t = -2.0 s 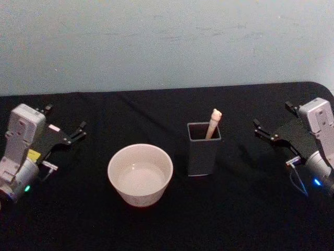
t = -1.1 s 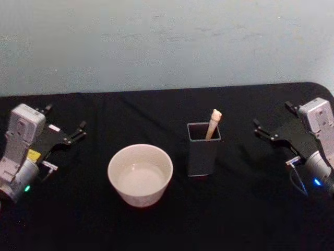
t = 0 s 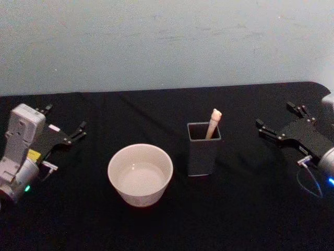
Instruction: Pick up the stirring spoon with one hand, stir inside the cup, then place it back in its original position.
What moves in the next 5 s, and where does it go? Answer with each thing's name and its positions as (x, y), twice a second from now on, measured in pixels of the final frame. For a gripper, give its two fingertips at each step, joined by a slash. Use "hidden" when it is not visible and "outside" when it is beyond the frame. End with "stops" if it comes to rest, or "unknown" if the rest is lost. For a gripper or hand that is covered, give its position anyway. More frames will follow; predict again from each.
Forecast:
robot's right gripper: (260, 122)/(289, 106) (242, 136)/(268, 117) (217, 137)/(242, 118) (208, 124)/(233, 108) (206, 120)/(231, 106) (205, 119)/(230, 106) (206, 121)/(231, 108) (206, 121)/(231, 108) (210, 118)/(227, 109) (216, 116)/(222, 113) (216, 116)/(222, 113)

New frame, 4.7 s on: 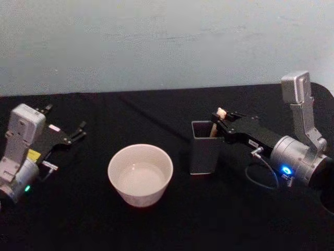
metal spoon with cream handle: (211, 139) (209, 135) (207, 132) (205, 129) (201, 110) (197, 92) (177, 118) (157, 144) (145, 163) (139, 164) (135, 161)
robot's right gripper: (216, 116)/(222, 113) (216, 116)/(222, 113) (211, 117)/(217, 114) (212, 104)/(217, 101) (219, 78)/(225, 75) (209, 64)/(215, 60) (173, 89)/(178, 84) (158, 119)/(163, 114) (147, 139)/(151, 133) (133, 149)/(138, 143) (133, 138)/(137, 132)

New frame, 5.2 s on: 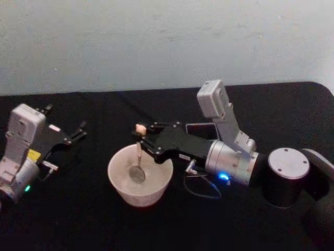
metal spoon with cream handle: (139, 155) (153, 152) (158, 164) (141, 172) (134, 169) (140, 164) (151, 159) (156, 162) (148, 170) (144, 167) (149, 158)
robot's right gripper: (136, 133)/(141, 127) (151, 131)/(156, 125) (156, 144)/(160, 137) (139, 156)/(143, 148) (128, 151)/(132, 144) (135, 138)/(140, 131) (148, 132)/(153, 126) (156, 141)/(161, 135) (147, 154)/(151, 147) (129, 148)/(133, 141) (134, 129)/(139, 123)

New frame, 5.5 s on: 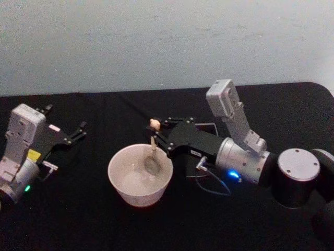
metal spoon with cream handle: (153, 149) (148, 151) (143, 153) (147, 147) (159, 127) (185, 106) (198, 108) (208, 115) (207, 126) (203, 137) (203, 141)
robot's right gripper: (151, 128)/(156, 122) (147, 141)/(152, 135) (142, 133)/(147, 127) (148, 124)/(153, 118) (161, 103)/(167, 97) (193, 78)/(199, 74) (220, 75)/(226, 70) (220, 88)/(226, 83) (209, 105)/(215, 101) (206, 115)/(211, 111) (206, 119)/(212, 115)

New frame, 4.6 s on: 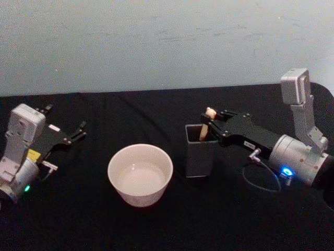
robot's right gripper: (205, 116)/(211, 112) (207, 119)/(212, 116) (209, 122)/(214, 118) (209, 122)/(214, 118) (207, 122)/(215, 117) (201, 126)/(220, 113) (199, 128)/(223, 112) (208, 109)/(234, 93) (234, 85)/(265, 75) (229, 126)/(259, 114) (229, 128)/(259, 116)

